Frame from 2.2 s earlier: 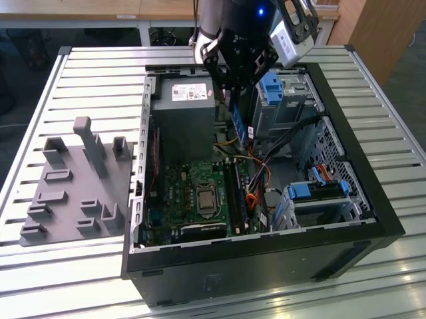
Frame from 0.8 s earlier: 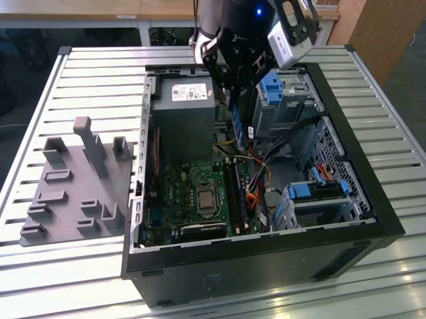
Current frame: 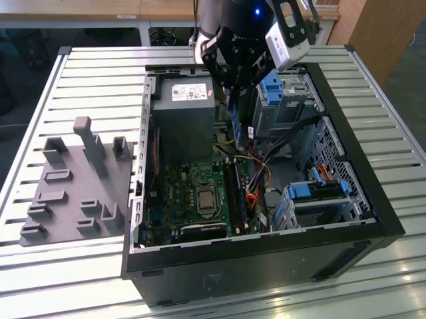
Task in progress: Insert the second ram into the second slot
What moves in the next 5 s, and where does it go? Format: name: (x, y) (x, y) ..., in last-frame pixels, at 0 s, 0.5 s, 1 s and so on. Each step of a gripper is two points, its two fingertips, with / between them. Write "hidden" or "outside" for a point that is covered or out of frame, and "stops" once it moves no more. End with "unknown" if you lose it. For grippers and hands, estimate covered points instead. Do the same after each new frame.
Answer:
blue RAM stick: (233, 110) (233, 110) (233, 110) (233, 110) (233, 110) (233, 110) (233, 112) (233, 114) (233, 116) (233, 119) (234, 122)
black robot gripper: (229, 110)/(235, 110) (229, 110)/(235, 110) (229, 110)/(235, 110) (229, 110)/(235, 110) (229, 110)/(235, 110) (229, 110)/(236, 110) (229, 111)/(236, 112) (229, 113)/(236, 114) (230, 115)/(236, 116) (230, 118)/(236, 118) (230, 121)/(236, 122)

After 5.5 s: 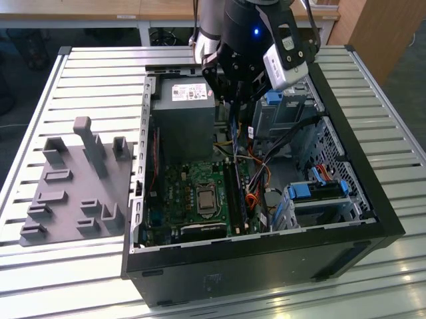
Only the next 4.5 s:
blue RAM stick: (234, 126) (234, 129) (234, 133) (234, 135) (234, 136) stops
black robot gripper: (230, 124)/(236, 125) (230, 128)/(236, 129) (230, 131)/(236, 132) (230, 134)/(236, 134) (230, 135)/(236, 135) stops

